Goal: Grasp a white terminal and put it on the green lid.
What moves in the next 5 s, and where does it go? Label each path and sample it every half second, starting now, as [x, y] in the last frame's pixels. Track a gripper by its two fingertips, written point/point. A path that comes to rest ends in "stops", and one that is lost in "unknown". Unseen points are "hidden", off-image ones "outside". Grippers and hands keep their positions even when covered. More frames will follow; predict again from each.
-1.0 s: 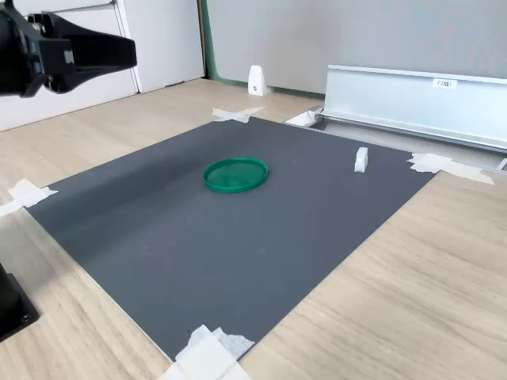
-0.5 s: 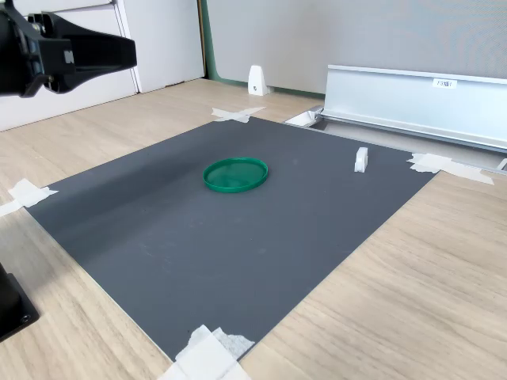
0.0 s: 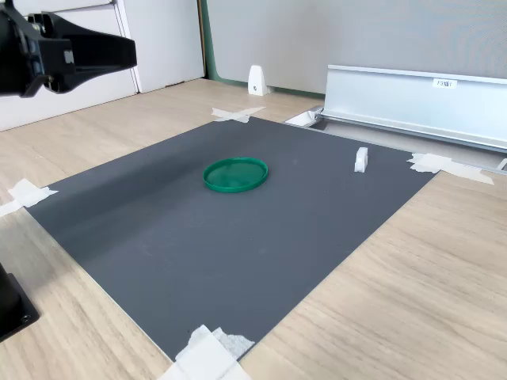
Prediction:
white terminal: [361, 159] [361, 159] [361, 159] [361, 159] [361, 159] [361, 159] [361, 159] [361, 159] [329, 150] [289, 139] [225, 161]
gripper: [129, 54]/[129, 54] [129, 54]/[129, 54] [124, 37]/[124, 37] [185, 71]/[185, 71] [225, 117]/[226, 117] [298, 98]/[334, 101] [332, 138]/[378, 144] [340, 152]/[382, 161] [355, 155]/[362, 156] [308, 128]/[315, 129] [221, 156]/[227, 157]

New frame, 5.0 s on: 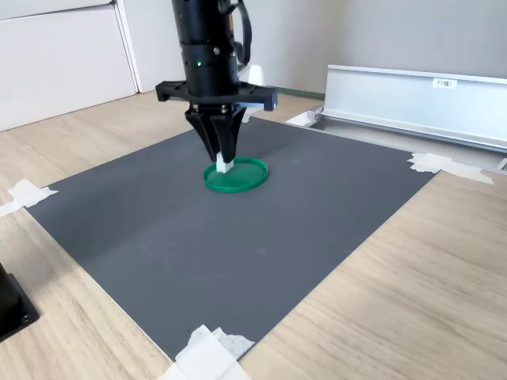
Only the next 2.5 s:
white terminal: [225, 161] [226, 163] [238, 167] stops
gripper: [221, 156]/[227, 157] [223, 158]/[233, 159] [223, 132]/[263, 133] [213, 63]/[217, 62] [153, 20]/[153, 20] [137, 63]/[137, 63]

